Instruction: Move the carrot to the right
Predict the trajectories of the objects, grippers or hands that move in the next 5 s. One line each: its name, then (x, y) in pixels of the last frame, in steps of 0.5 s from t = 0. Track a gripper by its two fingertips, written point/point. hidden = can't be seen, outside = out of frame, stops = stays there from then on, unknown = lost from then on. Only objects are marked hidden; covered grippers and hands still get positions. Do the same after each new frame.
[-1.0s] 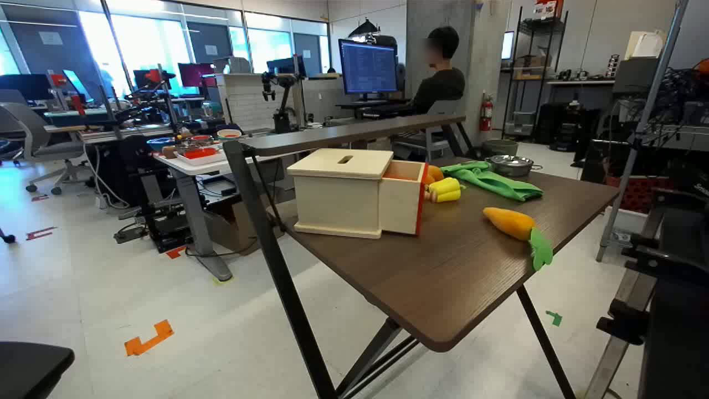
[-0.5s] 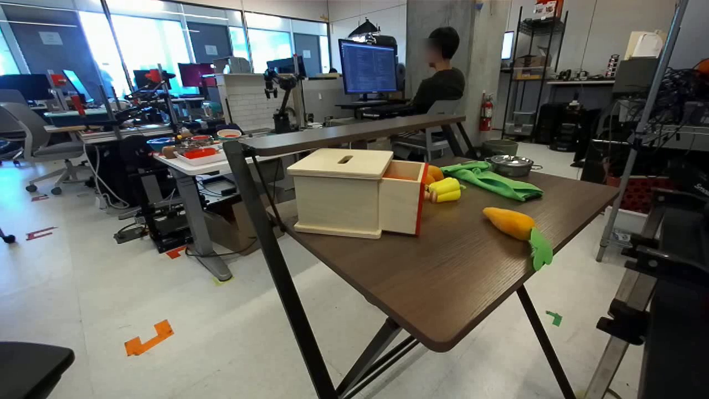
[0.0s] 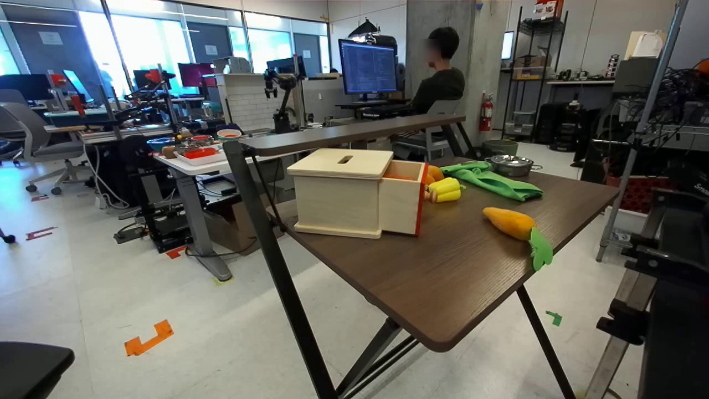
orange plush carrot with green leaves: (518, 231) (518, 231) (518, 231) (518, 231) (518, 231) (518, 231) (518, 231) (518, 231) (518, 231) (517, 229) (516, 214)
gripper: outside outside outside (646, 40)/(623, 45) (616, 95)/(589, 116) (613, 127)/(588, 153) (583, 133)/(547, 153) (556, 164)/(516, 181) (536, 195)/(497, 209) (525, 223)/(501, 232) (511, 210)/(505, 212)

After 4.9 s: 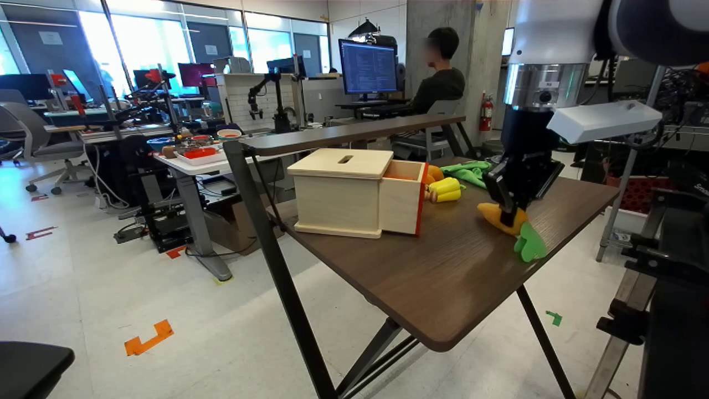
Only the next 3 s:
orange plush carrot with green leaves: (513, 227) (523, 176) (573, 146) (598, 146) (595, 157) (585, 169) (575, 182)
gripper: (514, 221)/(506, 223) (521, 171)/(516, 172) (576, 141)/(572, 141) (607, 140)/(602, 140) (600, 161)/(595, 161) (587, 176)/(578, 177) (586, 168)/(553, 169)

